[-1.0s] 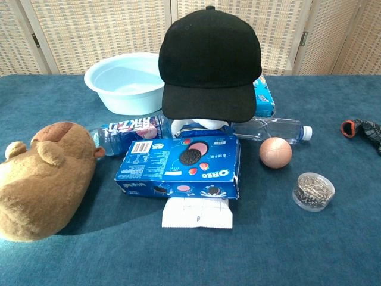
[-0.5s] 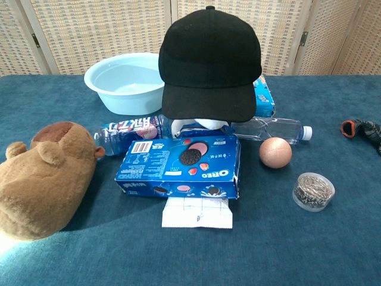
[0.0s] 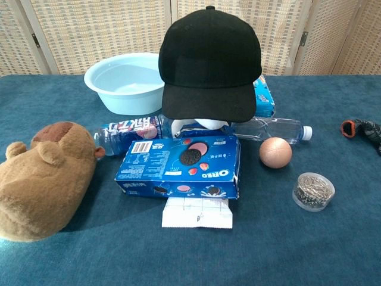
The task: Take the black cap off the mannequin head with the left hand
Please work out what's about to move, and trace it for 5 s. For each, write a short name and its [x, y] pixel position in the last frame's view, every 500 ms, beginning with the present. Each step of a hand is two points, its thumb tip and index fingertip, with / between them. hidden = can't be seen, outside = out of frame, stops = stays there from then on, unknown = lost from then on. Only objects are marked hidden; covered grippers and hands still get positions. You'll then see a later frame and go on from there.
black baseball cap: [210, 66] [210, 66] [210, 66] [210, 66] [211, 66] [213, 63] [216, 50] [216, 34] [201, 20] [149, 12] [74, 30]
left robot hand: outside [57, 163]/[96, 110] [131, 148]/[163, 101] [169, 137]/[195, 97] [188, 128]/[207, 96] [198, 114]/[211, 93] [200, 82]/[212, 70] [202, 38]/[208, 30] [195, 0]/[201, 0] outside outside

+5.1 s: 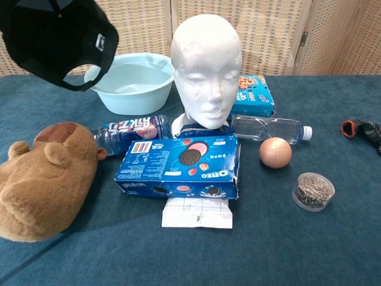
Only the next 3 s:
black baseball cap: [58, 35] [30, 69] [27, 89] [30, 102] [28, 111] stops

